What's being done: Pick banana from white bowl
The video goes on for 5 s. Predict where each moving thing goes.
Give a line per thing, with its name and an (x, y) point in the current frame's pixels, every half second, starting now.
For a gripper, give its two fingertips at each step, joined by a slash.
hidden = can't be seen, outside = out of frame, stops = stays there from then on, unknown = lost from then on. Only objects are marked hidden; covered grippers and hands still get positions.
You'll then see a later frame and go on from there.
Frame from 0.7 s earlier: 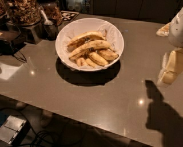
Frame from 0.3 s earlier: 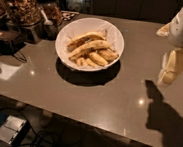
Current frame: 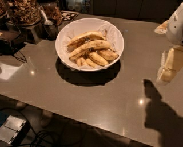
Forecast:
robot gripper: (160, 83)/(156, 31) (153, 78)/(145, 27) (141, 71)/(132, 22) (128, 65)/(119, 17) (117, 60)/(109, 15) (108, 57)/(103, 15) (98, 54)/(96, 14) (95, 54)/(95, 18) (94, 53)/(93, 20) (92, 53)/(92, 23) (91, 56)/(92, 28)

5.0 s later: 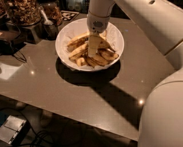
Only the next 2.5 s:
spotted yellow banana: (91, 47) (91, 47) (91, 47) (91, 47) (95, 45) (100, 42)
robot gripper: (91, 56)/(92, 28) (91, 55)/(92, 35) (92, 52)/(93, 43) (92, 52)/(93, 44) (96, 50)/(96, 42) (102, 48)/(102, 38)

